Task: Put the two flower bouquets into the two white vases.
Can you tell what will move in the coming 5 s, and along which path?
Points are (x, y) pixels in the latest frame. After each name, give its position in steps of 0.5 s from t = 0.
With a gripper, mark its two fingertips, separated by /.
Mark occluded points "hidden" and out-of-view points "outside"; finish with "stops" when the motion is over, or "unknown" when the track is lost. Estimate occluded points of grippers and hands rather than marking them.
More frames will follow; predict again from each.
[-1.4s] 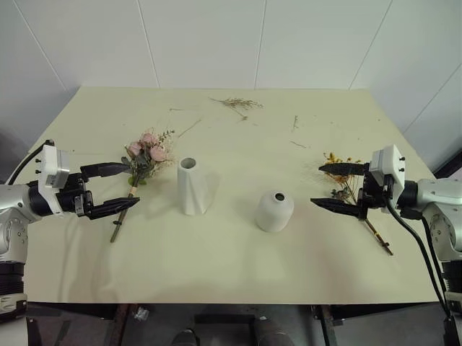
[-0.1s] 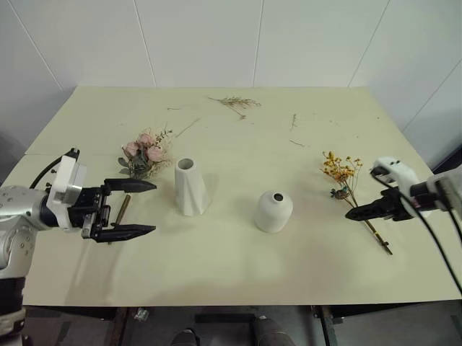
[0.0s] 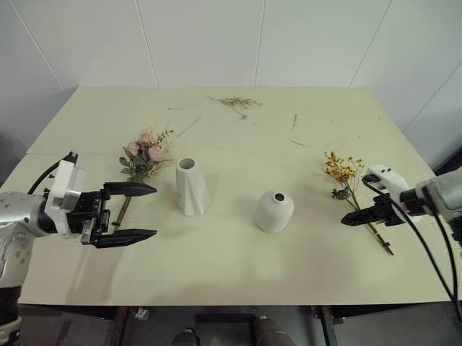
yellow dried flower bouquet: (350, 189) (356, 152) (361, 115) (376, 61) (353, 70) (333, 80) (323, 99) (321, 115) (322, 129) (310, 146) (309, 149)
left gripper: (157, 190)/(157, 232) (155, 184)/(157, 226) (153, 178)/(156, 220) (152, 170)/(154, 211) (156, 163)/(158, 202) (159, 156)/(162, 194) (160, 155)/(164, 193) (160, 153)/(165, 190) (159, 149)/(163, 187) (152, 152)/(156, 187) (133, 164)/(142, 188)
right gripper: (344, 218)/(341, 221) (345, 188)/(343, 191) (346, 157)/(344, 160) (349, 114)/(347, 117) (318, 124)/(316, 127) (293, 133)/(290, 136) (288, 147)/(285, 150) (289, 159)/(286, 161) (291, 166)/(285, 172) (306, 182)/(294, 204) (326, 184)/(316, 216)

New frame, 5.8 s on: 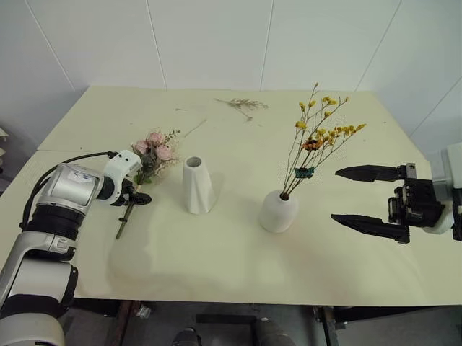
pink rose bouquet: (149, 167) (144, 145) (133, 73) (131, 31) (147, 49) (146, 69) (106, 85) (127, 81) (172, 78) (181, 89) (190, 99)
left gripper: (149, 197)/(152, 200) (140, 176)/(141, 178) (148, 119)/(149, 122) (161, 78)/(165, 84) (178, 93)/(183, 100) (189, 106)/(197, 119) (183, 122)/(195, 147) (194, 130)/(202, 159) (211, 127)/(214, 156) (191, 140)/(194, 170) (172, 154)/(173, 184)
right gripper: (335, 173)/(331, 216) (339, 169)/(333, 212) (336, 164)/(327, 205) (330, 160)/(320, 199) (329, 158)/(317, 195) (328, 156)/(315, 192) (325, 156)/(311, 192) (321, 160)/(307, 195) (321, 164)/(307, 199) (329, 162)/(317, 197) (337, 159)/(326, 195)

